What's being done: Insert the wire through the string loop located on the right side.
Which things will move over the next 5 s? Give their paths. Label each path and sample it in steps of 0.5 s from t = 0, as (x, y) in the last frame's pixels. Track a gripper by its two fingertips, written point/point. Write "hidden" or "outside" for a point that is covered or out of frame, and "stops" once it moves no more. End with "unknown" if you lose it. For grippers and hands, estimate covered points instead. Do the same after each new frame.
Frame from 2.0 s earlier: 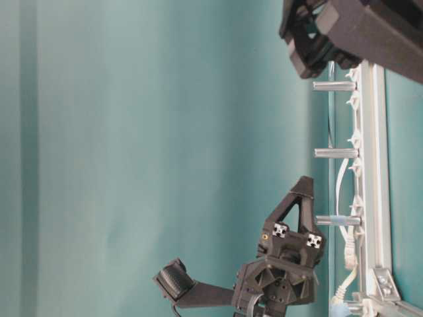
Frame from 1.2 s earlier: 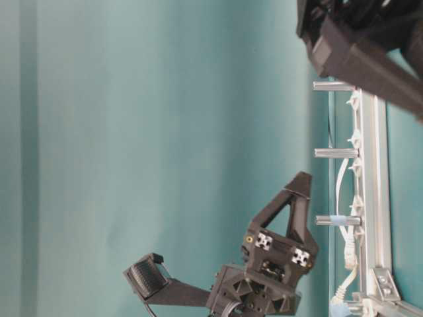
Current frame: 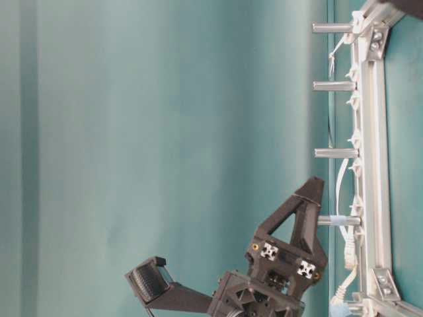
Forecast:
left gripper: (318, 178)/(317, 179) (320, 176)/(319, 178) (323, 175)/(322, 176) (325, 174)/(323, 176) (326, 174)/(324, 175) (325, 175)/(323, 176) (324, 176)/(322, 177) (324, 176)/(322, 177) (326, 176)/(324, 177) (328, 178)/(326, 179) (330, 179)/(328, 180)

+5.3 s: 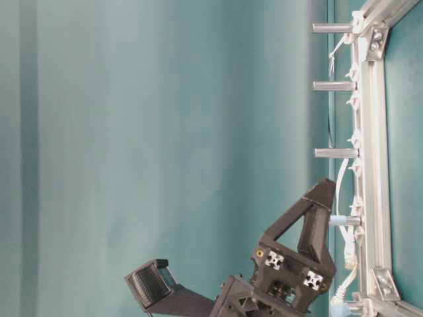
left gripper: (331, 180)/(329, 180) (331, 180)/(329, 180) (331, 180)/(329, 180) (331, 180)/(329, 180) (330, 180)/(328, 180) (330, 180)/(328, 180) (330, 180)/(328, 180) (330, 180)/(328, 180) (330, 180)/(328, 180) (333, 179)/(330, 179) (356, 177)/(347, 177)

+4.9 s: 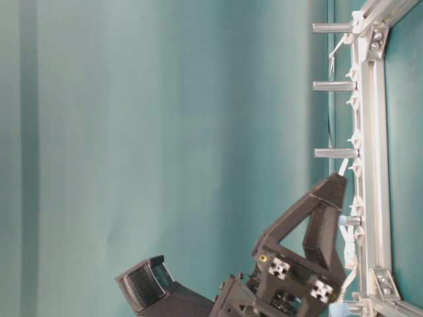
left gripper: (342, 175)/(338, 176) (399, 182)/(374, 181) (422, 176)/(404, 178) outside outside outside outside outside outside outside outside

